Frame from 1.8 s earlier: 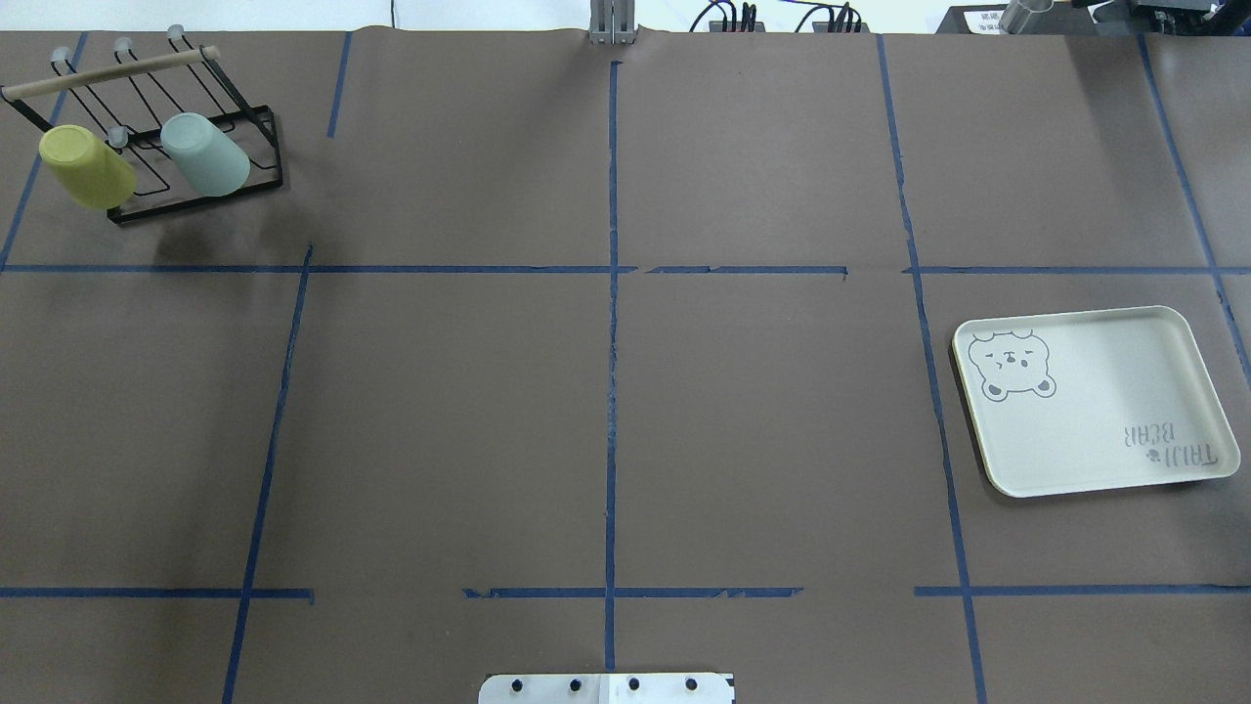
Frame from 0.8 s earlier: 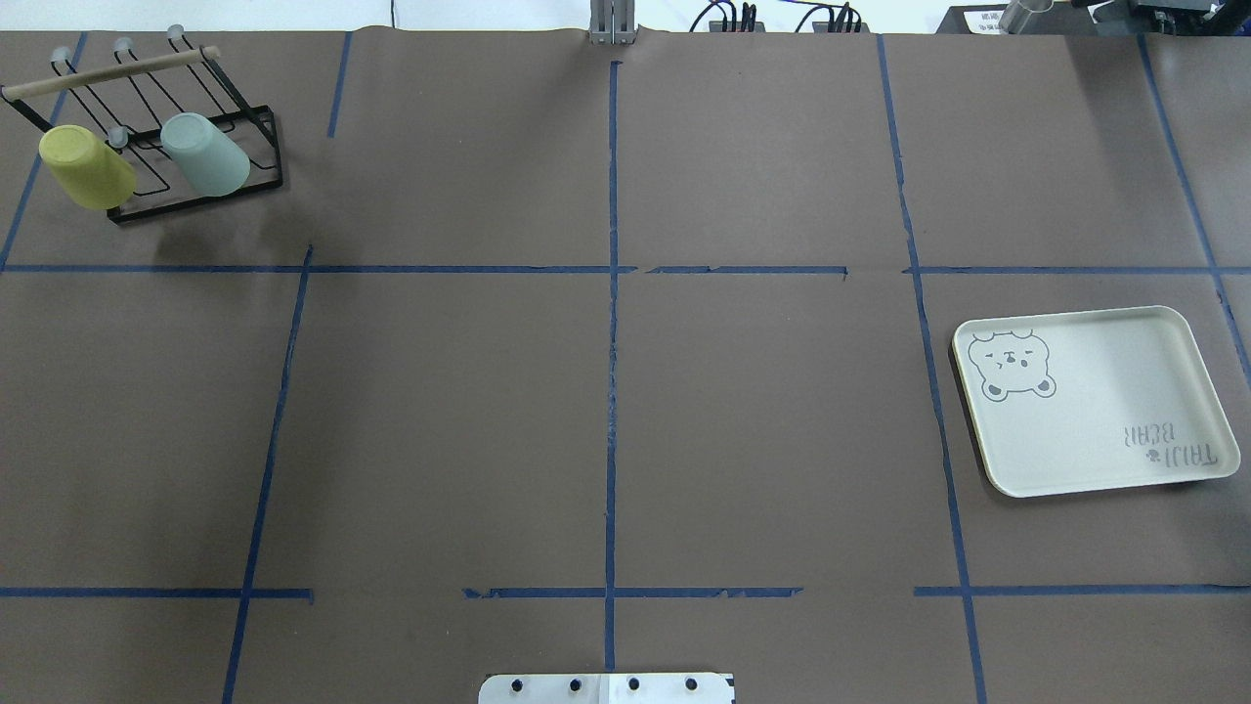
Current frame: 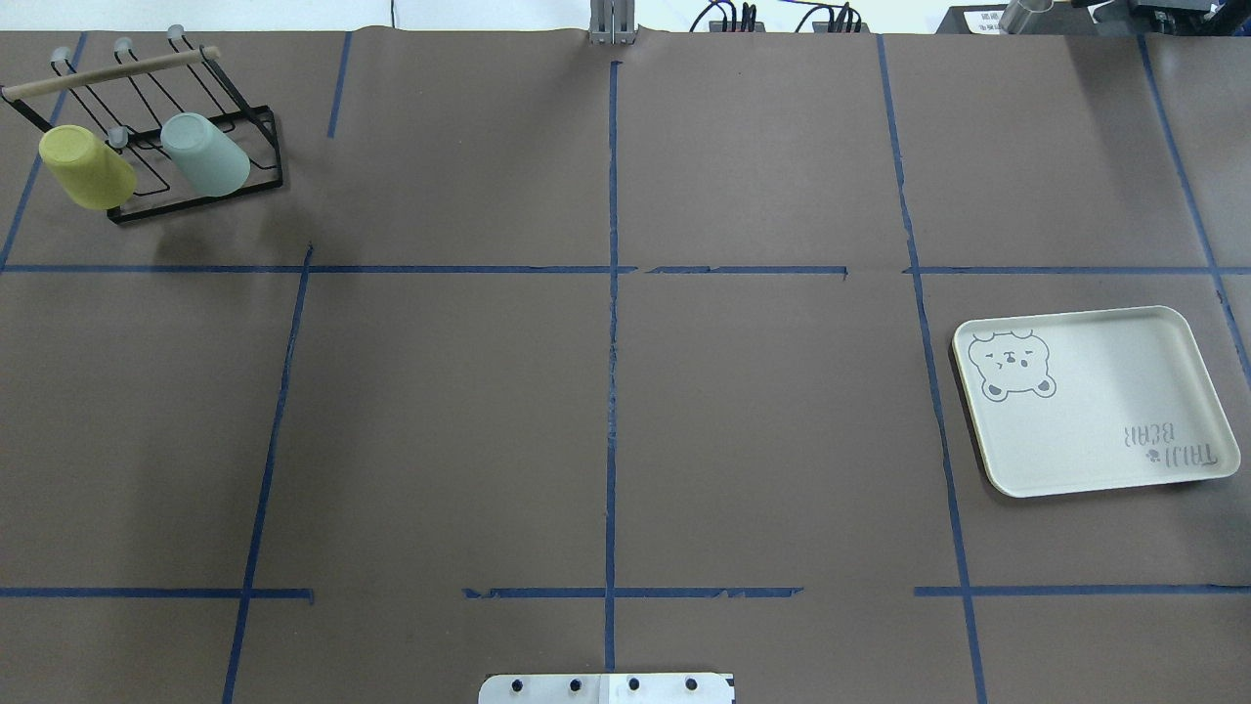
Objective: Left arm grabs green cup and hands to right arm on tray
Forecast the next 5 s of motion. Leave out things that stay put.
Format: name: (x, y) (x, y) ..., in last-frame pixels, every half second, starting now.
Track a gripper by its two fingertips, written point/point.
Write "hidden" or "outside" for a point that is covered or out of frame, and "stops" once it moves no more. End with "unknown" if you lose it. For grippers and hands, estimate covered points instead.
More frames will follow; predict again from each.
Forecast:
robot's left gripper: outside outside outside outside/(65, 106) (60, 109)/(152, 100) (111, 96)/(197, 83) (129, 112)/(208, 101) (140, 129)/(217, 118) (149, 143)/(225, 133) (159, 146)/(235, 137) (165, 145)/(240, 136)

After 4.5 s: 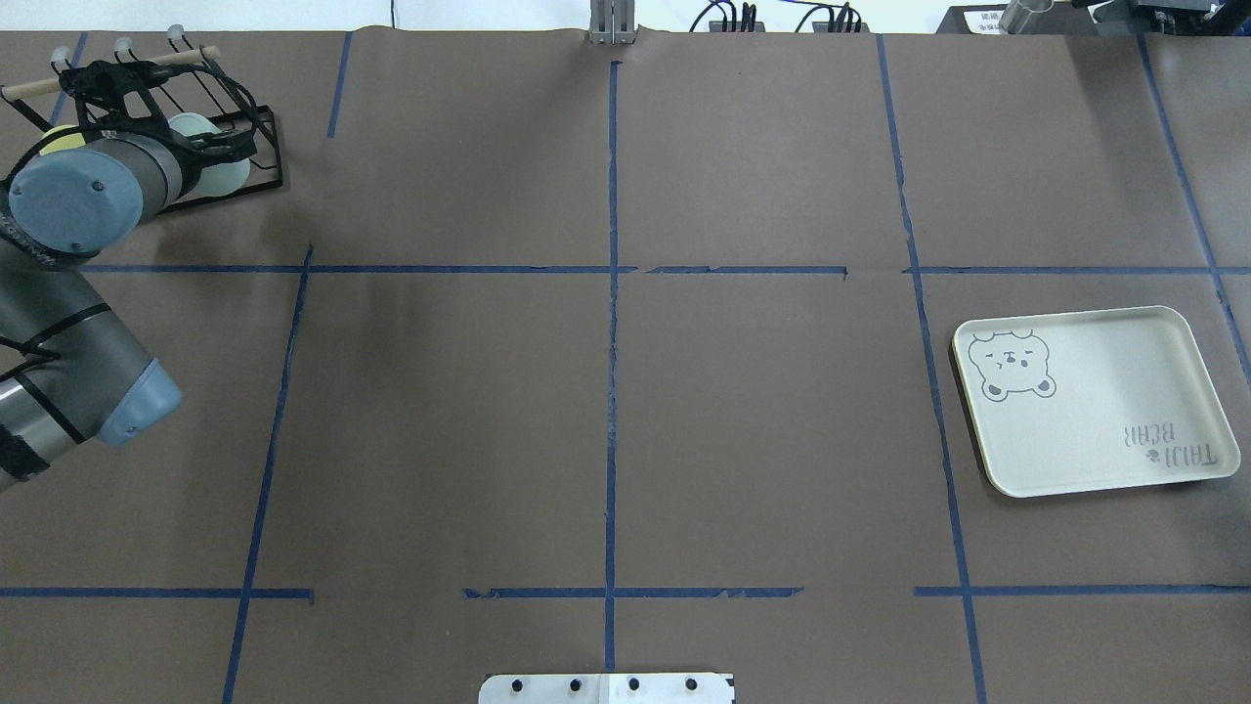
pale green cup: (203, 154) (203, 154) (203, 154) (203, 154) (203, 154) (197, 142) (179, 110) (155, 77) (157, 67) (243, 101) (365, 150)
robot's left gripper: (159, 146)/(234, 138) (165, 145)/(240, 136) (166, 141)/(242, 136) (162, 138)/(239, 135) (166, 135)/(231, 132) (165, 123)/(220, 120) (143, 87)/(200, 84) (102, 47)/(164, 46) (121, 45)/(179, 35) (209, 87)/(255, 63) (341, 134)/(371, 91)
robot's right gripper: outside outside outside outside outside outside outside outside outside (1208, 218)/outside (1034, 194)/(1082, 210)

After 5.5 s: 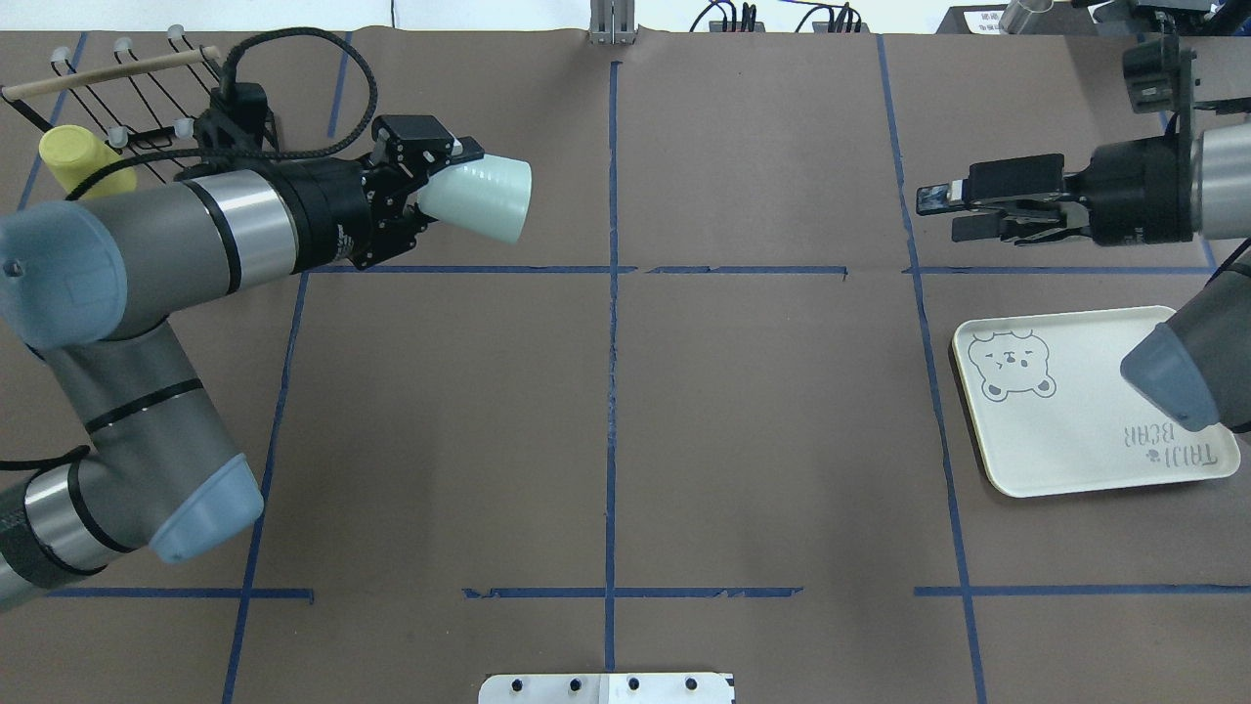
pale green cup: (475, 196) (536, 266) (549, 289) (564, 310) (575, 325) stops
robot's left gripper: (454, 201)/(476, 152) (524, 263)/(537, 217) (545, 289)/(547, 246) (559, 307)/(561, 263) (569, 322)/(572, 279) stops
robot's right gripper: (916, 206)/(948, 231) (790, 263)/(804, 296) (701, 296)/(704, 343) (670, 287)/(673, 339) (629, 263)/(638, 317) (608, 252)/(621, 308) (590, 245)/(606, 302) (579, 253)/(592, 297) (572, 270)/(582, 297) (574, 280)/(580, 297) (574, 285)/(581, 302)

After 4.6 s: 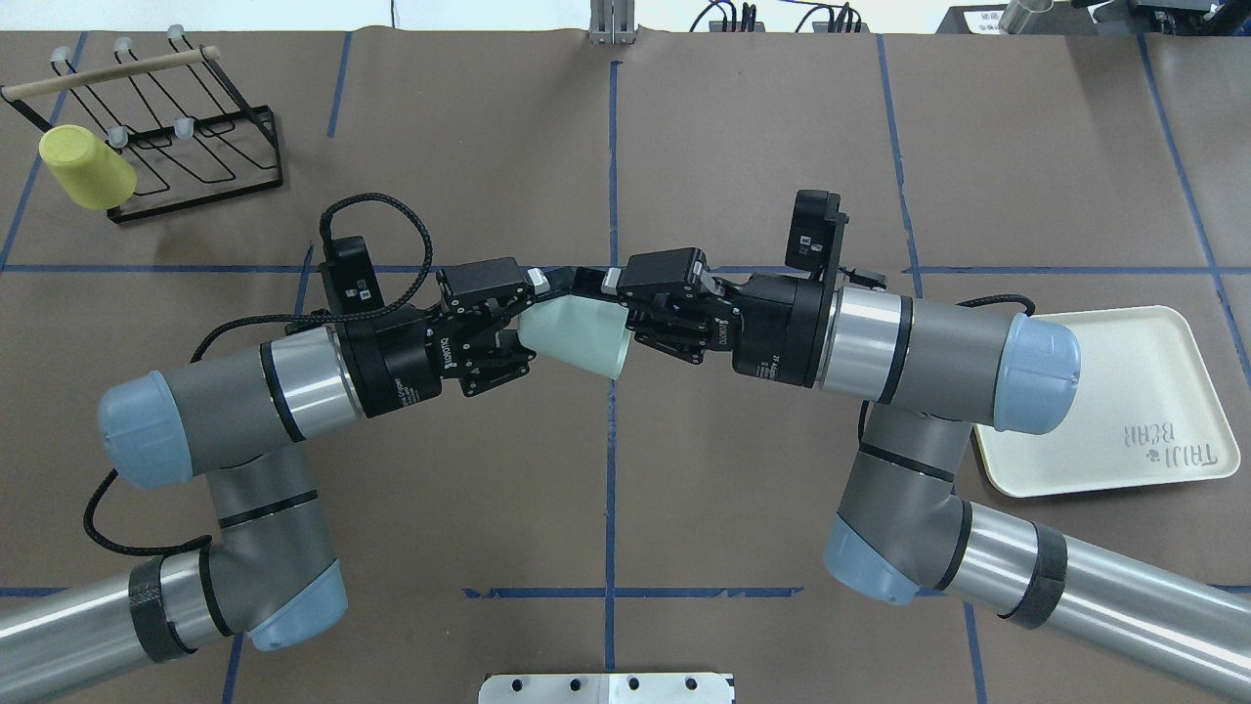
pale green cup: (577, 329) (577, 331) (576, 332) (574, 335) (574, 340) (579, 346) (643, 308) (761, 260) (910, 229) (1066, 228) (1166, 250)
robot's left gripper: (572, 325)/(576, 282) (572, 325)/(576, 282) (572, 325)/(576, 282) (563, 331)/(566, 268) (558, 321)/(560, 255) (537, 282)/(537, 215) (478, 214)/(493, 149) (353, 197)/(401, 153) (120, 197)/(190, 185) outside outside
robot's right gripper: (575, 280)/(581, 298) (574, 287)/(581, 304) (572, 297)/(578, 310) (572, 308)/(573, 311) (570, 313)/(571, 316) (571, 323)/(572, 325) (624, 294)/(626, 296) (726, 232)/(728, 233) (865, 225)/(868, 225) (1029, 238)/(1032, 236) (1134, 272)/(1137, 271)

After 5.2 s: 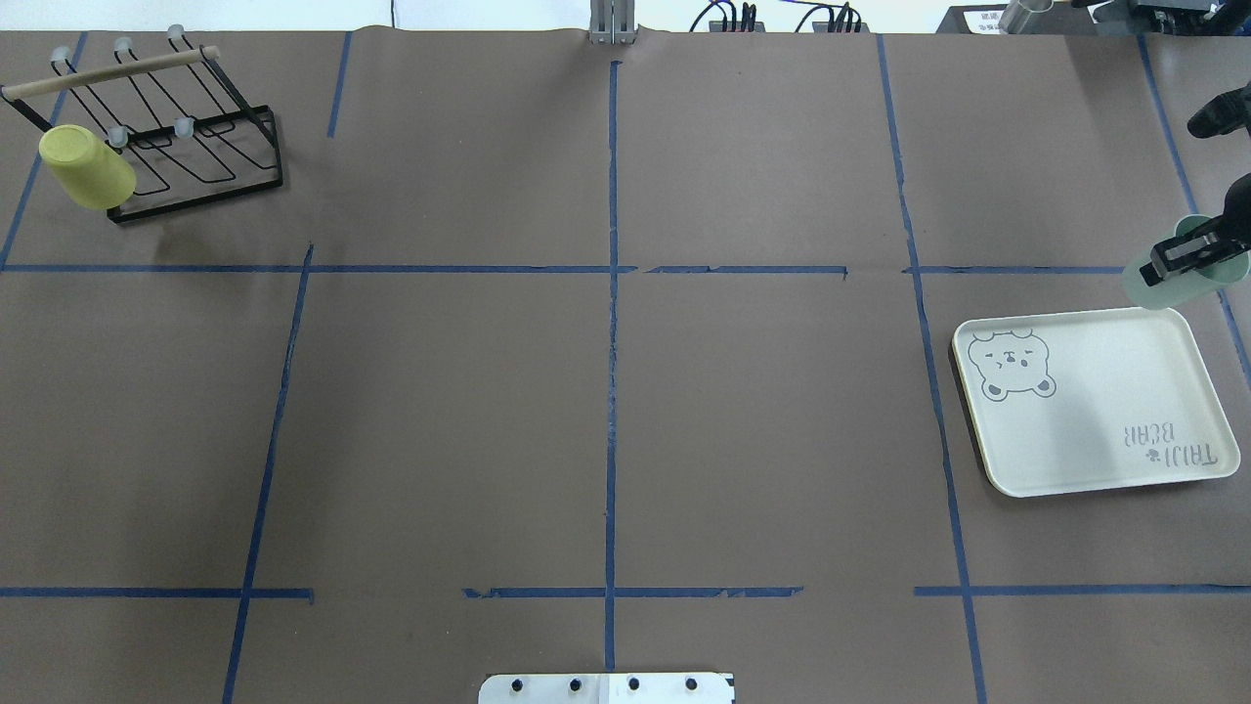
pale green cup: (1186, 264) (1141, 308) (1141, 357) (1120, 378) stops
robot's right gripper: (1140, 280)/(1143, 279) (1098, 316)/(1101, 315) (1098, 367)/(1101, 366) (1085, 387)/(1091, 386) (1061, 389)/(1104, 380) (1110, 356)/(1181, 337) outside outside stops

